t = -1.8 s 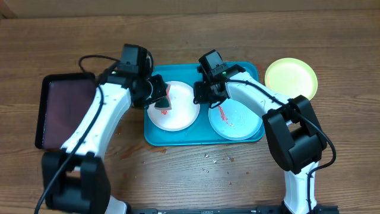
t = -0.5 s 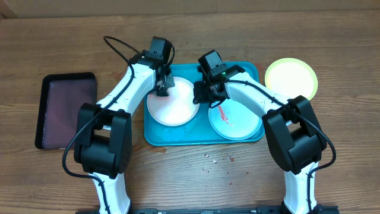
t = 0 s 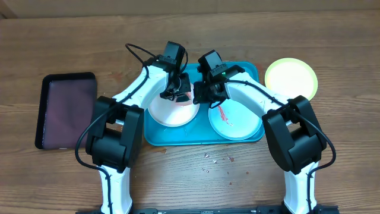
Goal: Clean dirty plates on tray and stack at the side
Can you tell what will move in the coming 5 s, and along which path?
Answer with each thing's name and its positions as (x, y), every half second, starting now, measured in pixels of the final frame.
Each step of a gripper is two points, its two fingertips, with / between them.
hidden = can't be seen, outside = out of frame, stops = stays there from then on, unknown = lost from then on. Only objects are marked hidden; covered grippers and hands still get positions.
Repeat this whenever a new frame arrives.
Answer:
green and pink sponge: (183, 98) (156, 99) (118, 80) (88, 105) (78, 114) (79, 114) (80, 113) (80, 112) (80, 112) (81, 111) (83, 109)
white plate: (173, 102) (171, 102) (180, 92) (181, 68) (183, 71) (229, 70) (282, 72) (295, 79) (292, 80) stops
light blue plate: (236, 114) (236, 114) (236, 114) (236, 114) (236, 114) (236, 114) (236, 114) (236, 114) (236, 114) (229, 115) (221, 115)
robot's left gripper: (180, 93)/(180, 93) (150, 93)/(150, 93) (112, 72)/(112, 72) (73, 106)/(74, 106) (71, 109)/(71, 108) (72, 108)/(73, 108) (73, 107)/(73, 107) stops
robot's right gripper: (200, 98)/(200, 98) (199, 100)/(199, 100) (206, 86)/(206, 86) (196, 58)/(196, 58) (197, 51)/(197, 51) (247, 62)/(247, 62) (325, 82)/(326, 83) (304, 80)/(312, 85) (250, 97)/(257, 96) (253, 101)/(261, 100) (243, 110)/(251, 109)

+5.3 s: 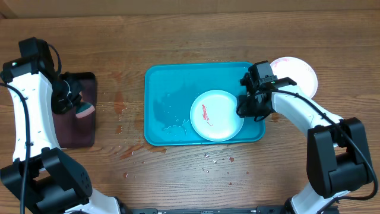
green and pink sponge: (84, 108) (129, 108) (175, 107) (202, 109) (198, 111) (202, 112) (197, 117) (151, 107) (104, 98) (80, 110) (70, 119)
light blue plate: (217, 115) (212, 115) (207, 114) (205, 115) (207, 114) (211, 109) (209, 104) (201, 96) (193, 87) (198, 86) (202, 86)
robot's left gripper: (79, 102)/(79, 102) (118, 90)/(118, 90) (176, 91)/(176, 91) (209, 106)/(209, 106) (184, 108)/(184, 108) (211, 107)/(212, 107) (203, 112)/(203, 112) (167, 91)/(167, 91) (98, 92)/(98, 91) (63, 117)/(63, 116) (64, 114)/(67, 110)
robot's right gripper: (238, 111)/(249, 110) (239, 111)/(244, 111) (232, 116)/(232, 116) (231, 118)/(231, 118) (233, 117)/(233, 117) (236, 114)/(236, 114) (236, 113)/(236, 113) (238, 114)/(239, 114) (221, 82)/(221, 82) (213, 78)/(213, 78) (217, 75)/(217, 75)

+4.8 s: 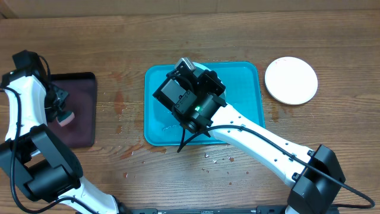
green and pink sponge: (65, 117) (75, 121) (72, 118) stops
light blue plate: (201, 85) (205, 83) (211, 72) (229, 71) (268, 76) (292, 80) stops
robot's left gripper: (57, 113)/(57, 113) (65, 119)/(74, 108) (51, 108)/(71, 84) stops
robot's right gripper: (217, 76)/(217, 76) (218, 74)/(218, 74) (217, 76)/(217, 76) (266, 62)/(266, 62) (319, 91)/(319, 91) (297, 83)/(314, 100) (286, 116)/(312, 125) (287, 120)/(314, 128) (259, 130)/(286, 118) (257, 133)/(284, 119) (270, 122)/(299, 118)

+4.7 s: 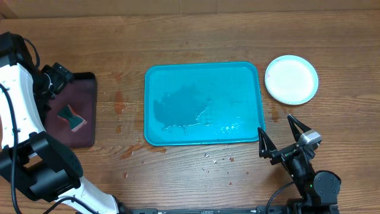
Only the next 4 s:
robot's left gripper: (52, 108)/(72, 83) (52, 108)/(72, 83) (52, 108)/(72, 83) (49, 104)/(71, 78) (107, 109)/(138, 109) (110, 121)/(142, 125) (105, 126)/(136, 125) stops
robot's right gripper: (261, 127)/(288, 116) (273, 121)/(302, 119) stops

